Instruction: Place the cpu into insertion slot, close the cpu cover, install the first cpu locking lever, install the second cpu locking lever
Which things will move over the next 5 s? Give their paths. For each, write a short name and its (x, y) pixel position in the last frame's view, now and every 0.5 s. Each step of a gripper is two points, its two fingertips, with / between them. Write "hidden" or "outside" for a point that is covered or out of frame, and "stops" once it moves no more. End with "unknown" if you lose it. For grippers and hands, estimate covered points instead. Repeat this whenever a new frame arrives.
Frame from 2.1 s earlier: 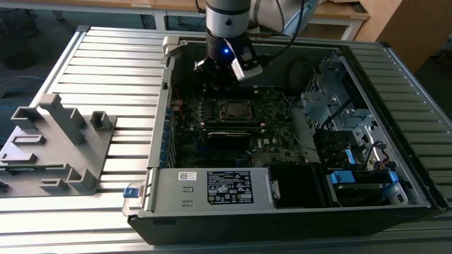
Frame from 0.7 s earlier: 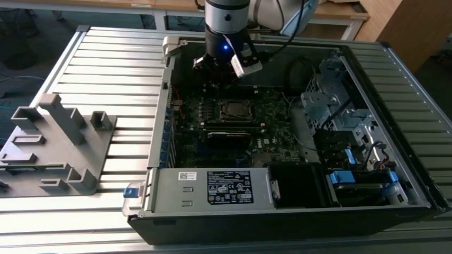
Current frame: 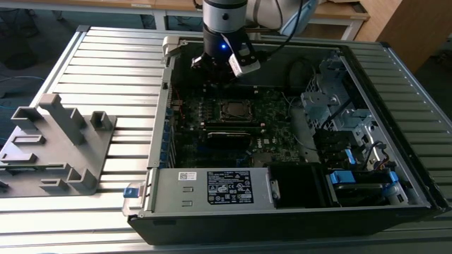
gripper: (220, 95)/(219, 95) (216, 95)/(216, 95) (215, 93)/(215, 93) (213, 92)/(212, 92) (208, 91)/(208, 91) (207, 88)/(207, 88) (207, 86)/(207, 86) (207, 85)/(207, 85) (208, 85)/(208, 85) (210, 85)/(209, 85) (213, 85)/(213, 85)

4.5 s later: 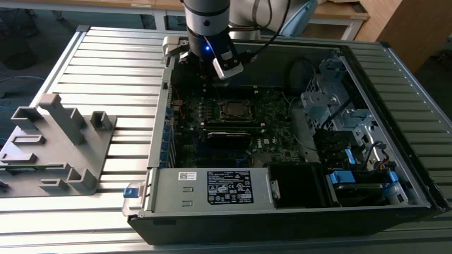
metal CPU locking lever: (217, 91) (220, 91) (223, 90) (226, 91) (228, 91) (230, 92) stops
gripper: (210, 85)/(209, 85) (213, 85)/(213, 85) (218, 85)/(218, 85) (223, 85)/(223, 85) (224, 85)/(223, 85) (225, 86)/(225, 86) (227, 87)/(227, 87) stops

